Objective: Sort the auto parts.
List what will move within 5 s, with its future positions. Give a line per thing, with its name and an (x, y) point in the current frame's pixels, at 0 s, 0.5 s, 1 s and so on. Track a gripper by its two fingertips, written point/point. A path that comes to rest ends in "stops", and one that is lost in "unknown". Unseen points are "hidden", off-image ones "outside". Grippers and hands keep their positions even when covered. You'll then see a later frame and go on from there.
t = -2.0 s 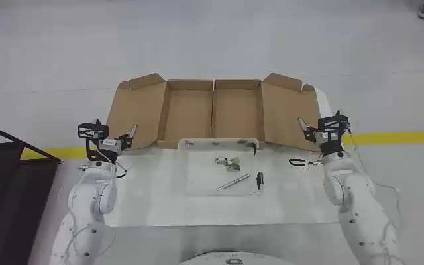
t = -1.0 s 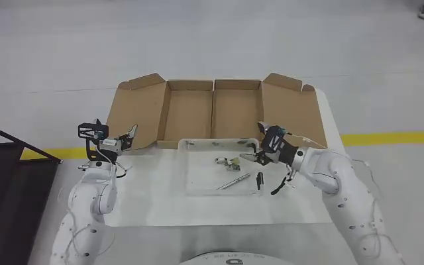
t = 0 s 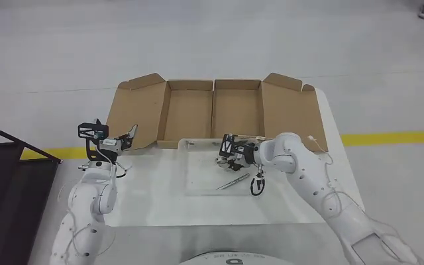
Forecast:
metal ring: (221, 160) (220, 160) (217, 159) (214, 158) (210, 157) (225, 144) (244, 127) (264, 110) (256, 112) (242, 118) (232, 119)
robot's right gripper: (219, 169)/(224, 150) (218, 167)/(220, 157) (213, 160)/(213, 159) (211, 157)/(211, 157) (214, 156)/(214, 155) (239, 121)/(239, 120) (258, 110)/(258, 110) (263, 108)/(264, 108) (253, 112)/(253, 112) (243, 116)/(260, 108) (251, 143)/(245, 114)

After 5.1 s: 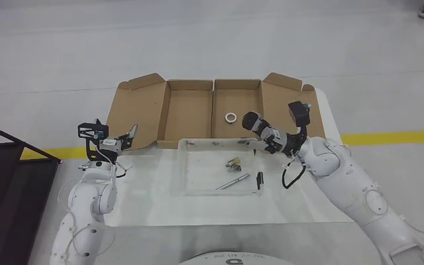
brass fitting: (233, 162) (233, 162) (233, 162) (233, 162) (233, 162) (232, 163) (232, 167) (233, 173) stops
silver elbow fitting: (234, 168) (234, 168) (234, 168) (234, 168) (234, 168) (234, 168) (237, 170) (243, 173) (243, 173) hidden (244, 173)
robot's right gripper: (251, 147)/(244, 117) (244, 151)/(245, 121) (228, 165)/(235, 148) (226, 163)/(234, 151) (226, 165)/(239, 151) (222, 170)/(236, 153) (222, 166)/(231, 155) (219, 158)/(220, 158) (221, 170)/(228, 157) (222, 175)/(230, 162) (222, 174)/(230, 161)

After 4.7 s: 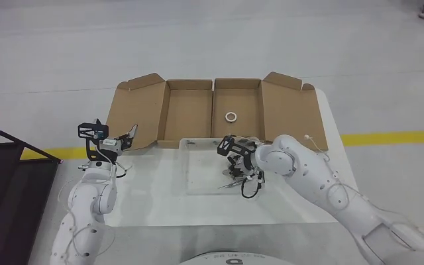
brass fitting: (233, 174) (231, 176) (228, 177) (226, 178) (229, 180) (229, 178) (226, 168) (223, 158) (221, 147) (222, 137) (223, 126)
robot's right gripper: (222, 176)/(229, 162) (223, 167)/(225, 164) (218, 157)/(218, 156) (221, 180)/(228, 157) (227, 188)/(233, 156) (226, 182)/(229, 167) (221, 169)/(222, 166) (209, 153)/(210, 150) (223, 127)/(222, 127) (246, 100)/(243, 101) (237, 101)/(235, 101)

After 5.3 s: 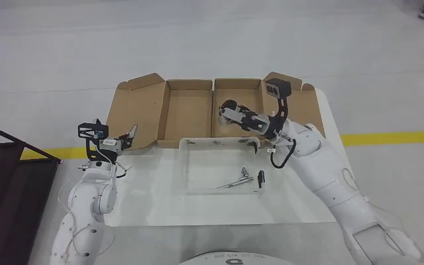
brass fitting: (224, 119) (228, 116) (256, 101) (251, 111) (246, 118) (241, 125) (240, 125) (240, 125) hidden (240, 125) (240, 125)
robot's right gripper: (223, 110)/(222, 109) (226, 106)/(225, 104) (257, 90)/(258, 90) (249, 104)/(250, 104) (243, 103)/(254, 103) (261, 111)/(255, 96) (274, 113)/(263, 95) (258, 114)/(256, 97) (226, 135)/(235, 117) (228, 161)/(235, 141) (238, 171)/(246, 158)

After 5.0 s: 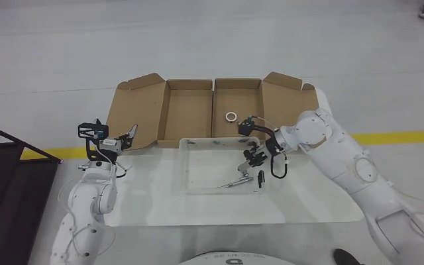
silver elbow fitting: (244, 173) (244, 173) (244, 173) (243, 173) (241, 173) (241, 172) (241, 172) (240, 173) (242, 175) (230, 163) (216, 167)
metal rod: (235, 183) (235, 183) (235, 183) (236, 182) (235, 182) (235, 182) (235, 182) (235, 182) (237, 184) (234, 180) (233, 174)
robot's right gripper: (238, 171)/(246, 158) (240, 170)/(246, 162) (238, 173)/(244, 165) (239, 170)/(243, 166) (233, 160)/(233, 160) (235, 166)/(237, 162) (236, 173)/(242, 164) (235, 177)/(244, 163) (237, 169)/(237, 168) (226, 155)/(226, 155) (224, 153)/(224, 153)

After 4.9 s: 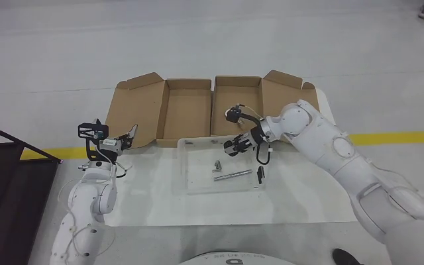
robot's left gripper: (95, 121)/(138, 126) (95, 121)/(138, 126) (95, 121)/(138, 126) (95, 121)/(138, 126) (95, 121)/(138, 126) (97, 120)/(141, 126) (123, 118)/(166, 135) (189, 136)/(210, 170) (201, 140)/(217, 171) (199, 141)/(217, 175) (205, 149)/(223, 181)
robot's right gripper: (224, 152)/(224, 152) (218, 160)/(223, 152) (208, 163)/(213, 150) (233, 129)/(226, 108) (322, 90)/(295, 71) (321, 73)/(302, 73) stops

